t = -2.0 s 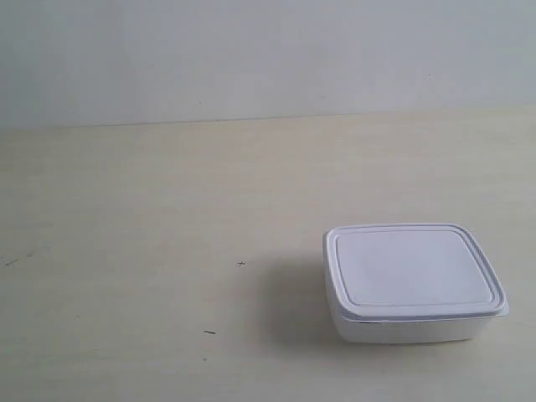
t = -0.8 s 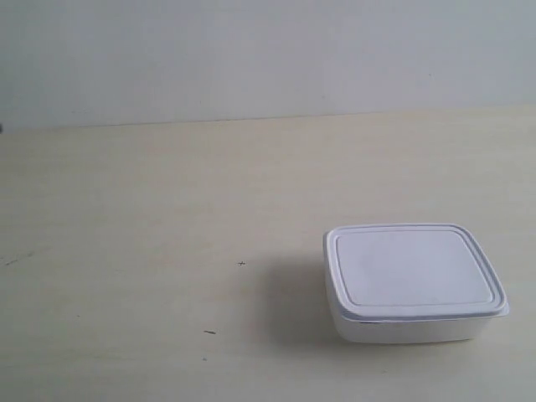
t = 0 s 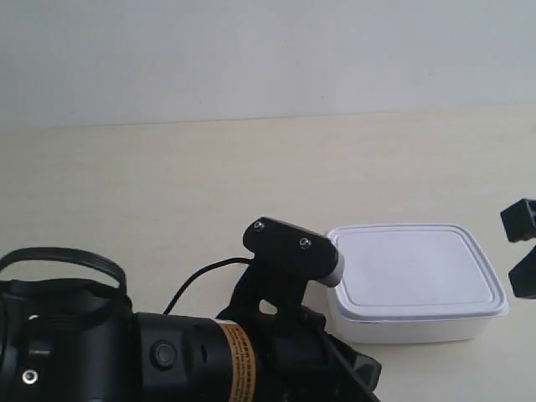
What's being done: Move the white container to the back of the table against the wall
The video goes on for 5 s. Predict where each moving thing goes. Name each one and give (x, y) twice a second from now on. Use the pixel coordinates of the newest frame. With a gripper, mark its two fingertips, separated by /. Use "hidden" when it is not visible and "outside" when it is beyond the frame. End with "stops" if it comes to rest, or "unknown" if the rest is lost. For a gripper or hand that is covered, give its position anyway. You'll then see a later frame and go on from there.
white lidded container: (414, 283) (414, 283) (414, 283) (414, 283) (410, 268) (405, 251) (398, 240) (390, 227) (382, 207) (374, 187) (366, 173)
robot's left gripper: (378, 381)/(379, 381) (408, 389)/(409, 389) (393, 366)/(394, 366) (378, 353)/(378, 354) (373, 333)/(374, 333) (362, 303)/(363, 303) (350, 286)/(350, 286) (346, 266)/(346, 266) (351, 252)/(352, 252) (342, 234)/(343, 234) (337, 222)/(337, 222)
robot's right gripper: (512, 287)/(513, 287) (500, 344)/(501, 344) (467, 364)/(468, 364) (455, 346)/(456, 346) (446, 321)/(447, 321) (440, 299)/(441, 299) (434, 279)/(435, 279) (425, 273)/(426, 273) (413, 243)/(414, 243) (398, 216)/(399, 216) (385, 198)/(385, 198)

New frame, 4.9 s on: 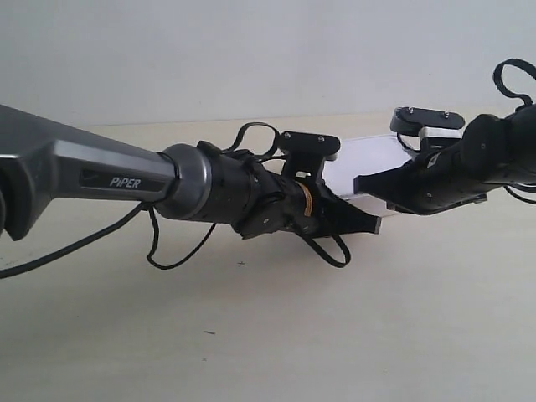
white lidded container: (368, 175) (361, 162) (351, 152) (344, 142) (338, 134) (330, 128) (325, 122) stops
robot's left gripper: (340, 222)/(341, 222) (335, 208)/(335, 209) (317, 192)/(318, 192) (311, 180)/(312, 180) (302, 178)/(303, 178) (297, 182)/(297, 182) (297, 182)/(297, 182) (299, 180)/(299, 181) (301, 179)/(301, 180) (299, 181)/(299, 181) (287, 175)/(287, 175)
robot's right gripper: (387, 204)/(388, 204) (375, 194)/(375, 194) (365, 179)/(365, 179) (355, 171)/(355, 171) (345, 160)/(346, 160) (340, 147)/(341, 147) (336, 146)/(336, 146) (335, 141)/(336, 141) (326, 152)/(326, 152) (321, 150)/(322, 150) (344, 130)/(345, 130)

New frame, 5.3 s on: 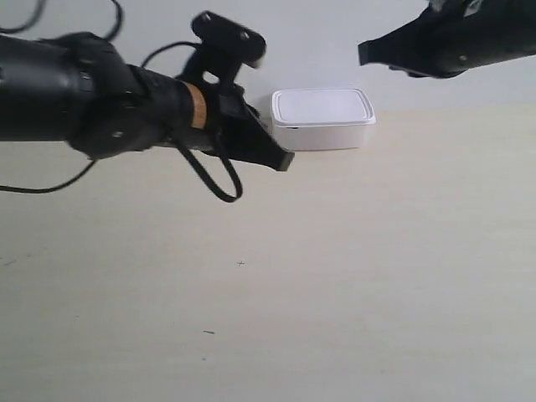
robot's left gripper: (261, 130)/(262, 130) (56, 17)/(57, 17) outside outside outside outside (7, 244)/(7, 245) outside outside outside outside
robot's right gripper: (394, 55)/(395, 55) outside outside outside outside outside outside outside outside outside outside

